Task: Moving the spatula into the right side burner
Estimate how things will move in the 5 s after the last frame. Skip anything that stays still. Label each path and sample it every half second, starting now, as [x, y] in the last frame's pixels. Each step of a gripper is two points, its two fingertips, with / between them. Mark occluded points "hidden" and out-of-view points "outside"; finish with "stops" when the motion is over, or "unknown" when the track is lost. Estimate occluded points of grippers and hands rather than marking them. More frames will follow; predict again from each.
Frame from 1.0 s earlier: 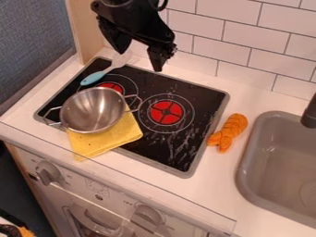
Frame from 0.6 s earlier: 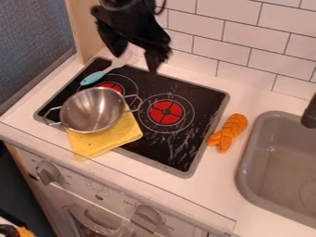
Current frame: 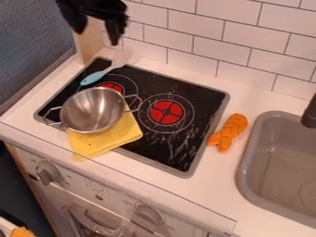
spatula with blue handle: [107, 67] [107, 67] [107, 67] [106, 67] [101, 65] [100, 65] [96, 67] [102, 44] [118, 34] [142, 45] [169, 71]
black robot gripper: [80, 33]/[115, 45] [64, 46]/[98, 52] [68, 62]/[99, 67] [72, 75]/[99, 79] [83, 78]/[100, 82] [84, 79]/[99, 83] [80, 81]/[96, 85] [84, 59]/[100, 63] [99, 51]/[116, 57] [119, 64]/[140, 72] [144, 89]/[168, 98]

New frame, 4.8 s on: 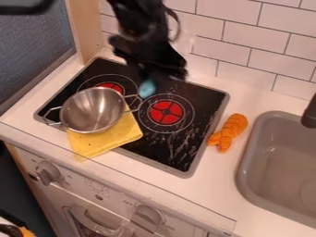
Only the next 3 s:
spatula with blue handle: [164, 64] [176, 81] [188, 98] [200, 114] [202, 118] stops
black robot gripper: [139, 83]/[162, 91] [151, 99]/[176, 108] [164, 115]/[191, 125] [176, 131]/[205, 143] [170, 133]/[202, 150] [164, 110]/[199, 124] [160, 97]/[197, 109]

